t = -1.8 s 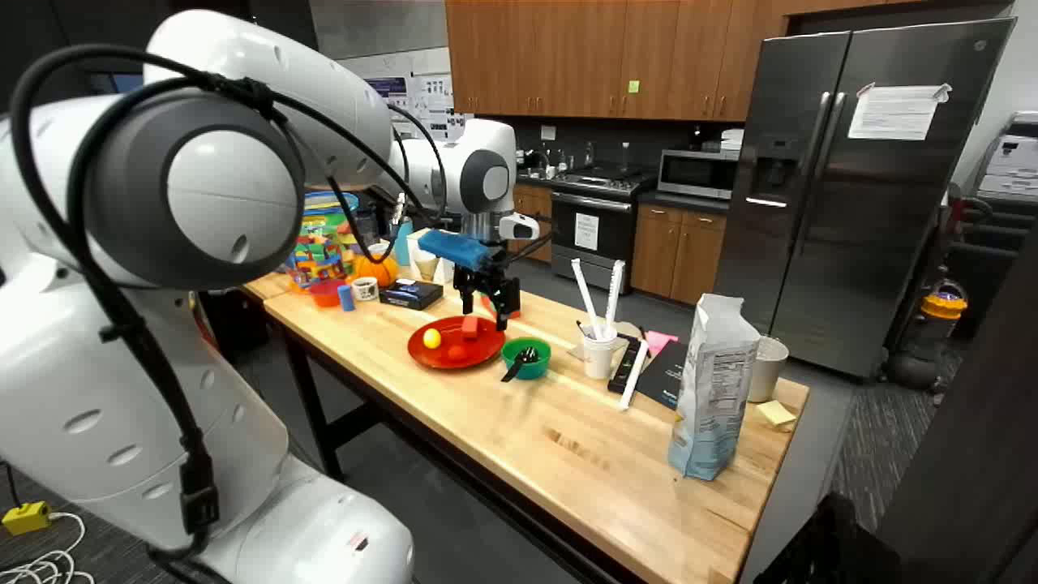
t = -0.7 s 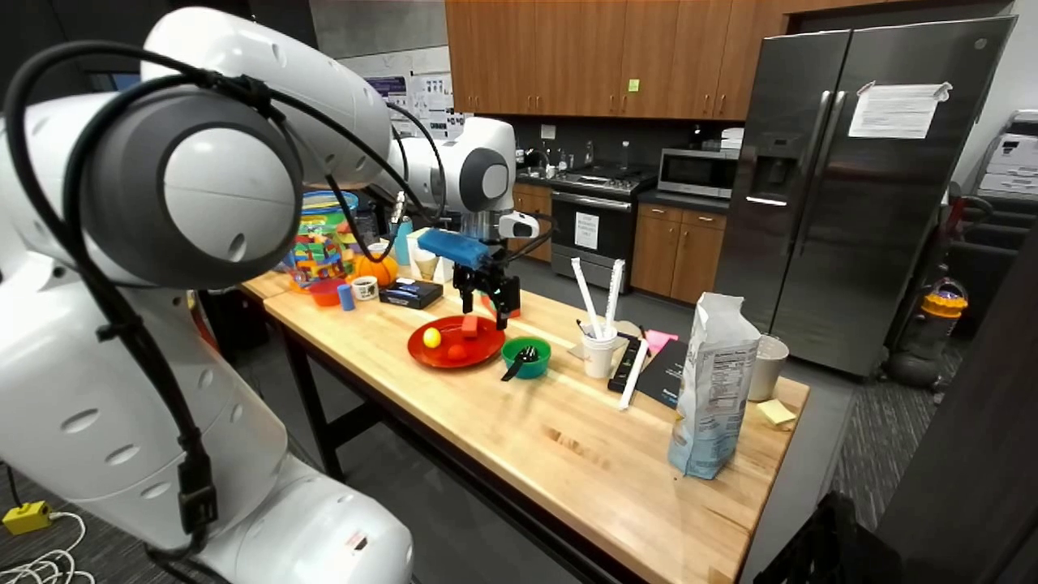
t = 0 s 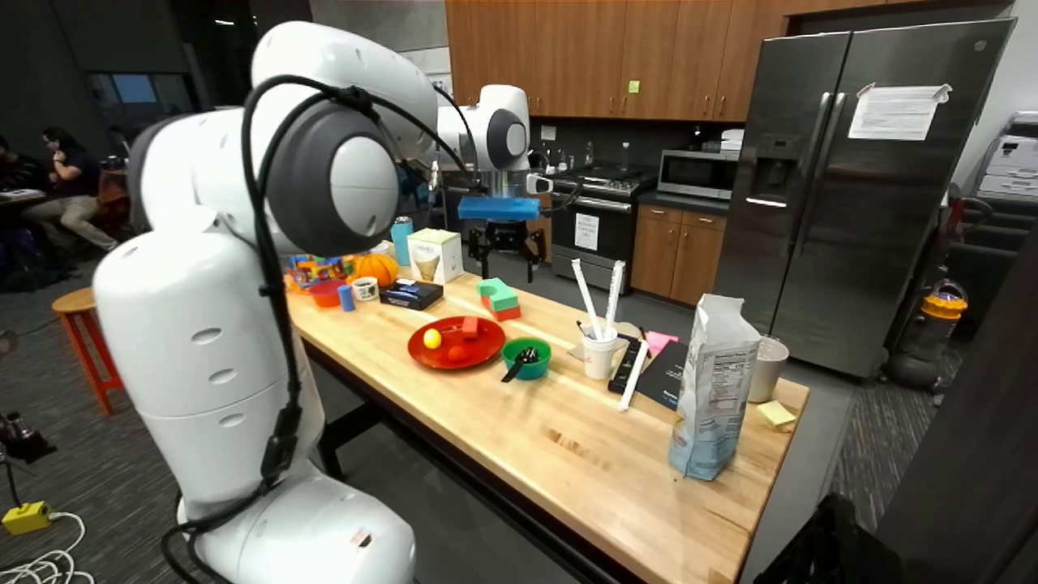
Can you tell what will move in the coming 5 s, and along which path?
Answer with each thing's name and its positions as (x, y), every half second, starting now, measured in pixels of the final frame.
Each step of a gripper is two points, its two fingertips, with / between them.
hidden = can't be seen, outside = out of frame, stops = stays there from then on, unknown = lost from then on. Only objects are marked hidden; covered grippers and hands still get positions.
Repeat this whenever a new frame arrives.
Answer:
gripper: (529, 282)/(488, 279) (532, 280)/(491, 276) (521, 285)/(481, 277) (522, 286)/(481, 278) (498, 293)/(459, 282) (468, 295)/(428, 284) (478, 295)/(439, 287) (503, 283)/(466, 283) (505, 279)/(469, 280) (499, 284)/(464, 283) (475, 311)/(445, 304)

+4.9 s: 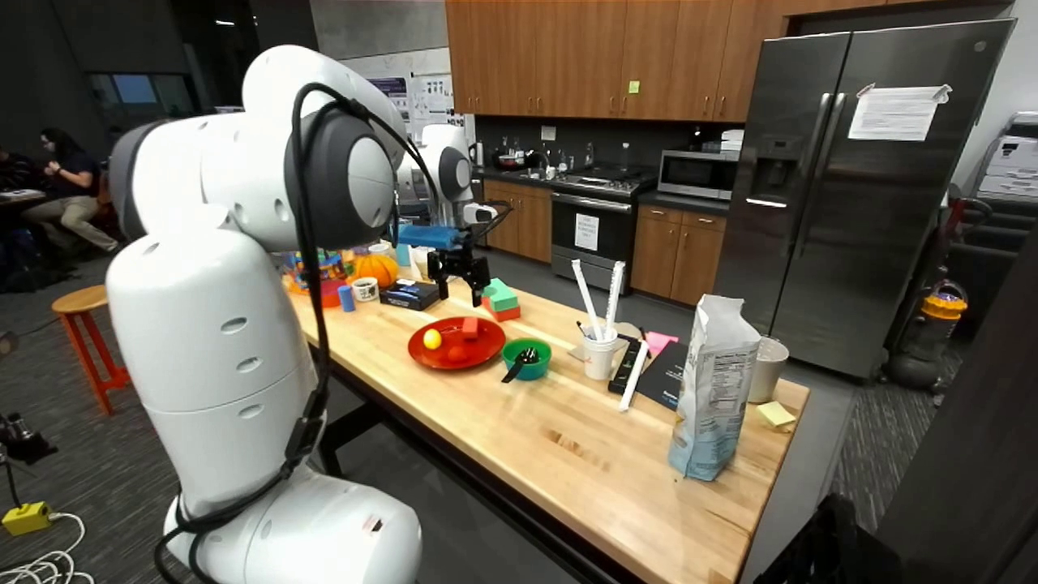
gripper: (477, 306)/(447, 299) (470, 335)/(443, 328) (499, 338)/(472, 333) (500, 336)/(471, 332) (488, 336)/(449, 335) (486, 340)/(445, 340) (508, 335)/(469, 337) (520, 343)/(482, 343) (526, 360)/(488, 357) (526, 370)/(488, 364) (524, 373)/(485, 369)

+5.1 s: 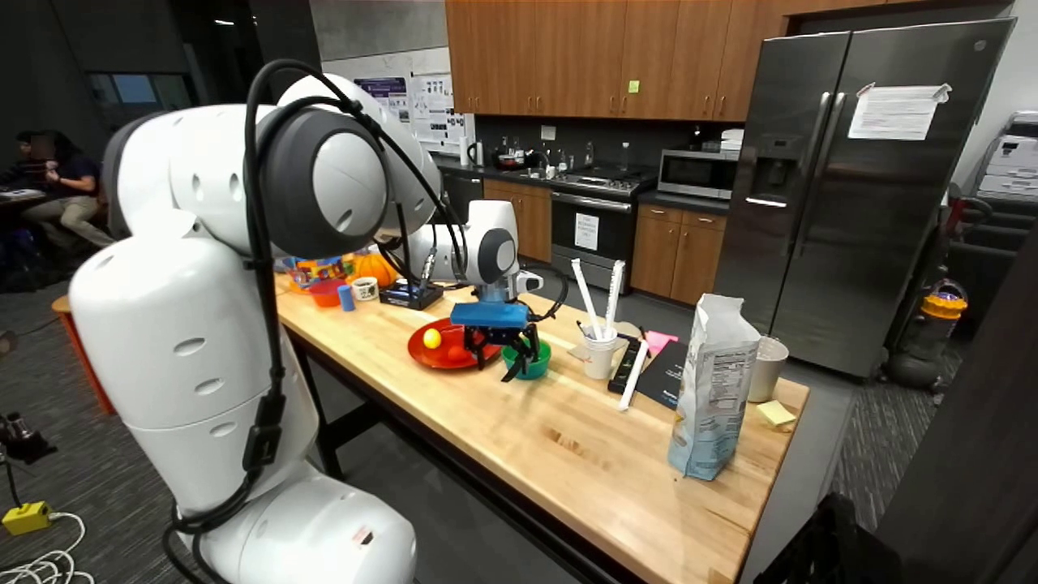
black spoon: (519, 363) (519, 363) (519, 363) (519, 363) (519, 363) (518, 363) (516, 360) (513, 357) (505, 350) (489, 338) (479, 331)
gripper: (524, 373)/(484, 369) (523, 372)/(483, 370) (520, 374)/(480, 378) (532, 380)/(492, 383) (534, 382)/(494, 382) (531, 385)/(496, 384) (519, 387)/(507, 386) (517, 383)/(506, 383) (517, 364)/(507, 364) (502, 349)/(492, 351) (491, 350)/(481, 353)

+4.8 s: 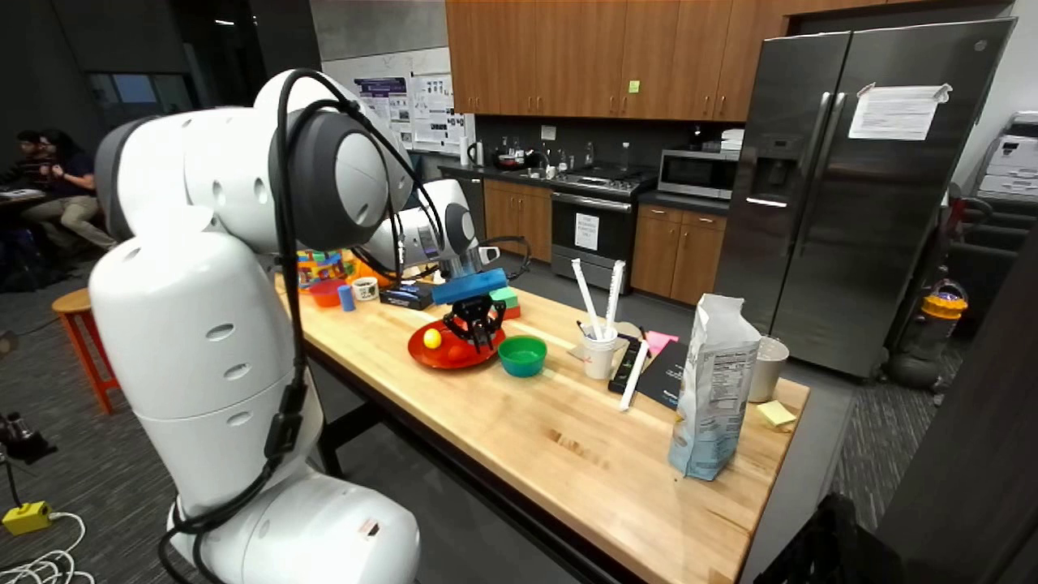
gripper: (491, 350)/(481, 353) (494, 349)/(485, 354) (505, 340)/(496, 345) (508, 333)/(500, 339) (507, 336)/(498, 343) (507, 336)/(498, 343) (519, 311)/(513, 319) (519, 301)/(514, 310) (512, 320)/(506, 329) stops

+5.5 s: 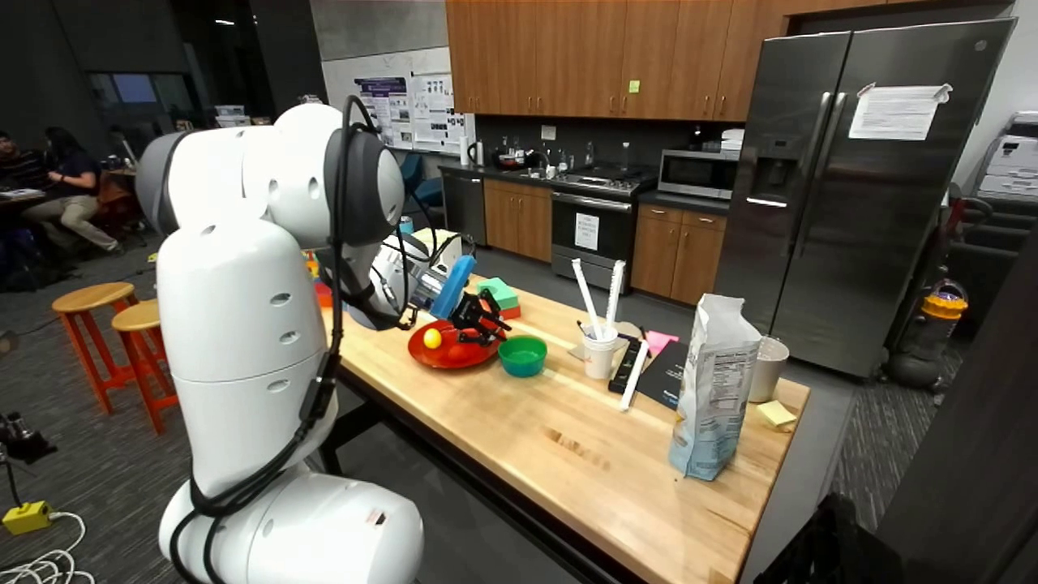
black spoon: (477, 337) (474, 342) (471, 344) (468, 349) (463, 348) (458, 346) (458, 345) (461, 342) (464, 340) (451, 343) (443, 341)
red toy strawberry: (456, 352) (456, 352) (456, 353) (448, 354) (440, 352) (434, 351) (433, 350) (430, 350) stops
gripper: (510, 330)/(507, 339) (505, 335)/(501, 343) (500, 339)/(497, 347) (494, 342)/(490, 349) (490, 342)/(484, 349) (488, 339)/(482, 346) (488, 339)/(482, 346) (492, 334)/(487, 341) (494, 330)/(490, 337) (483, 341)/(478, 348) (457, 350)/(451, 356)

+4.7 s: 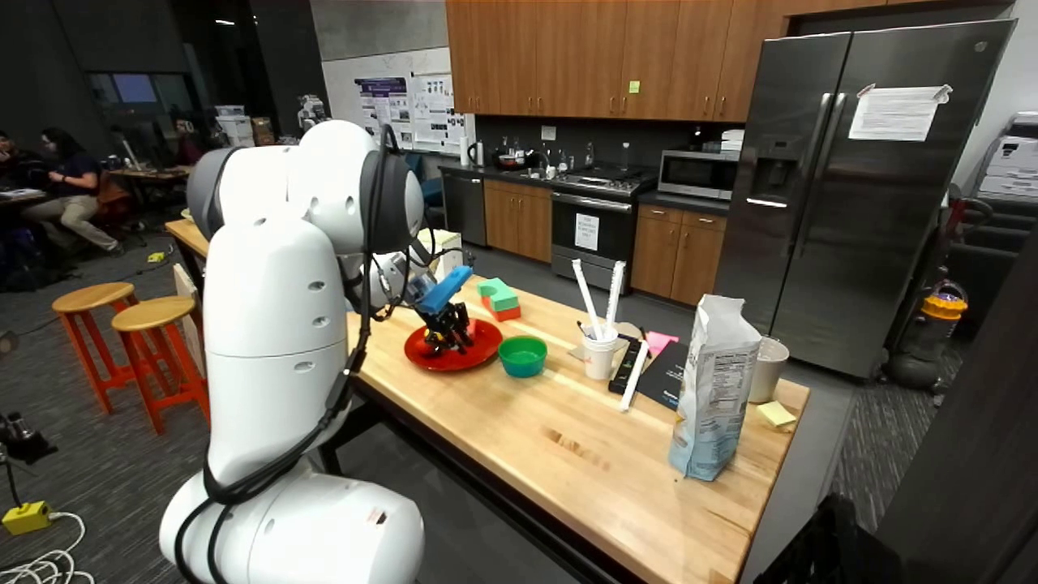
black spoon: (443, 344) (444, 339) (445, 334) (447, 330) (459, 333) (475, 339) (491, 342) (500, 346) (506, 348) (512, 348) (518, 349)
red toy strawberry: (425, 347) (428, 341) (432, 334) (436, 328) (449, 327) (465, 330) (481, 333) (491, 336) (498, 337) (506, 337) (514, 337)
gripper: (471, 346)/(466, 352) (451, 351)/(445, 357) (460, 348)/(453, 352) (473, 329)/(465, 333) (479, 339)/(471, 344) (494, 353)/(485, 357) (513, 356)/(503, 361) (522, 361)/(512, 365) (521, 366)/(511, 370) (518, 371)/(508, 374) (528, 365)/(517, 368)

